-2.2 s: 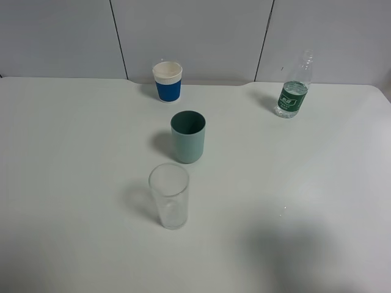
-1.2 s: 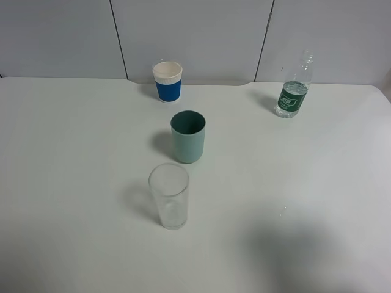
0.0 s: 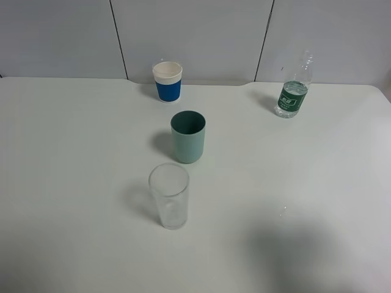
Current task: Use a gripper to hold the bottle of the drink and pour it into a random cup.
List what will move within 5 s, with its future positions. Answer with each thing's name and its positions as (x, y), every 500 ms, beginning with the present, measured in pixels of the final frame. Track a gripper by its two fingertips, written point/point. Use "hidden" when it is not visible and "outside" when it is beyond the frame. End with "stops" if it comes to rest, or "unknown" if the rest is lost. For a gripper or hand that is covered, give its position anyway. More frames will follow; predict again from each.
black robot gripper: outside outside (380, 101)/(390, 92) (345, 110)/(360, 100) (310, 118)/(331, 108) (292, 123)/(319, 116) (295, 115)/(321, 110) (285, 111)/(315, 105) (277, 103)/(311, 92) (274, 98)/(305, 86) (273, 94)/(300, 84)

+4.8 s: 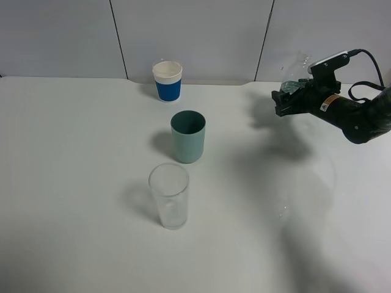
clear water bottle with green label: (294, 87) (292, 86) (293, 80) (290, 73) (269, 71) (247, 68) (238, 64) (232, 68) (230, 76) (225, 82) (225, 84)
black robot gripper: (272, 95)/(301, 82) (275, 94)/(299, 86) (276, 87)/(298, 80) (273, 79)/(295, 72) (252, 80)/(275, 69) (232, 80)/(255, 65) (224, 80)/(245, 58) (223, 87)/(239, 57) (225, 95)/(236, 60) (223, 100)/(231, 65) (225, 103)/(229, 67)

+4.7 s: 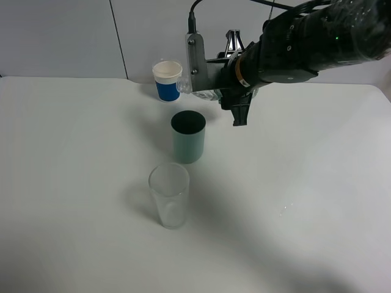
clear water bottle with green label: (222, 85) (227, 84) (226, 83) (225, 83) (225, 82) (227, 83) (229, 81) (230, 81) (232, 80) stops
black robot gripper: (221, 103)/(229, 68) (228, 103)/(230, 66) (229, 102)/(225, 64) (231, 101)/(221, 63) (232, 101)/(220, 62) (235, 101)/(221, 62) (239, 101)/(223, 60) (241, 101)/(224, 60) (243, 100)/(225, 59) (244, 99)/(225, 58) (246, 98)/(224, 57)

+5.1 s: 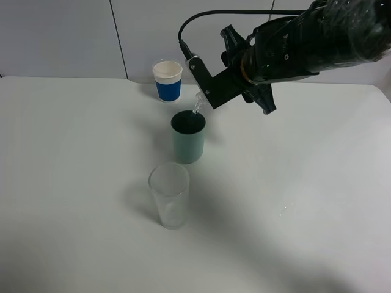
clear water bottle with green label: (233, 78) (232, 78) (230, 78) (228, 78) (226, 77) (225, 74) (223, 72) (223, 68) (220, 64) (215, 59) (215, 53)
black robot gripper: (246, 98)/(224, 57) (246, 98)/(223, 57) (244, 98)/(221, 58) (243, 98)/(218, 59) (242, 96)/(216, 59) (242, 92)/(214, 57) (242, 89)/(212, 56) (242, 83)/(209, 52) (240, 76)/(205, 48) (236, 69)/(200, 45) (235, 63)/(199, 40)

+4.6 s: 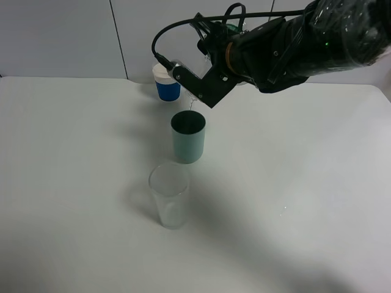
clear water bottle with green label: (216, 59) (214, 53) (212, 57) (209, 59) (217, 38) (232, 17) (246, 6) (243, 30) (258, 71) (271, 94) (263, 110)
black robot gripper: (236, 69)/(200, 45) (235, 63)/(199, 39) (233, 64)/(193, 45) (229, 67)/(191, 44) (222, 60)/(213, 24) (220, 38)/(237, 8) (221, 12)/(254, 0) (220, 40)/(253, 25) (238, 85)/(273, 69) (251, 105)/(286, 95) (243, 120)/(276, 111)

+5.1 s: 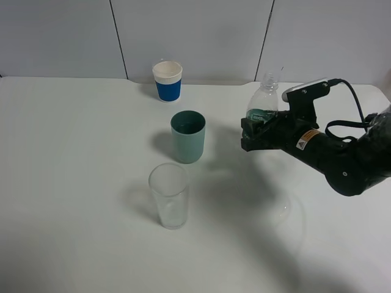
clear water bottle with green label: (261, 113) (250, 123) (244, 129) (245, 133) stops
black robot gripper: (242, 122)/(275, 114) (231, 133)/(264, 122) (225, 139)/(258, 126) (221, 145)/(258, 126) (217, 148)/(257, 126) (226, 142)/(260, 121) (241, 108)/(281, 85) (288, 54)/(340, 27) outside outside outside

